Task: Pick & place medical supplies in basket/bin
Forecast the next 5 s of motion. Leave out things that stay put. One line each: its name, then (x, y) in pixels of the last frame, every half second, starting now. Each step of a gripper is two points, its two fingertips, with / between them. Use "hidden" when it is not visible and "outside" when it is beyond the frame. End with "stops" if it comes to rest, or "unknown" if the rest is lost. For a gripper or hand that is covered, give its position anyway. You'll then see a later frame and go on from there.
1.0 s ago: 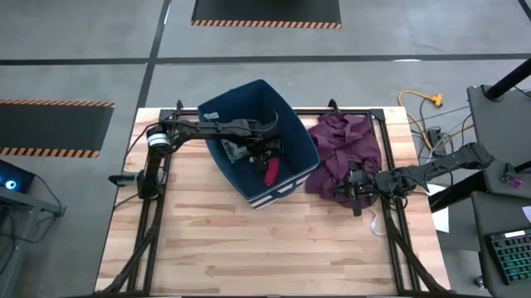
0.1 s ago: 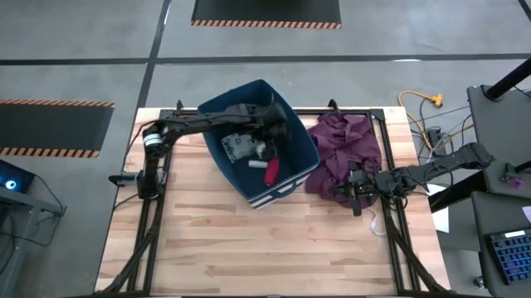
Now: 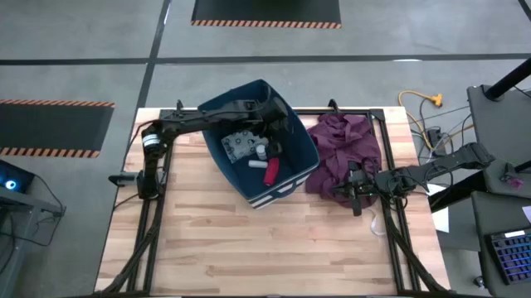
left gripper: (271, 151)/(261, 139) (280, 131)/(277, 118) (253, 146)/(251, 137) (225, 161)/(224, 157) (209, 171)/(209, 169) (209, 172)/(209, 170) (210, 173)/(210, 172) (212, 175)/(212, 173) (214, 177)/(214, 175) (216, 179)/(216, 177) (217, 180)/(217, 178)
right gripper: (331, 191)/(331, 189) (331, 192)/(331, 190) (331, 189)/(331, 187) (332, 187)/(332, 184) (332, 184)/(332, 182) (332, 181)/(332, 179) (332, 178)/(332, 176) stops

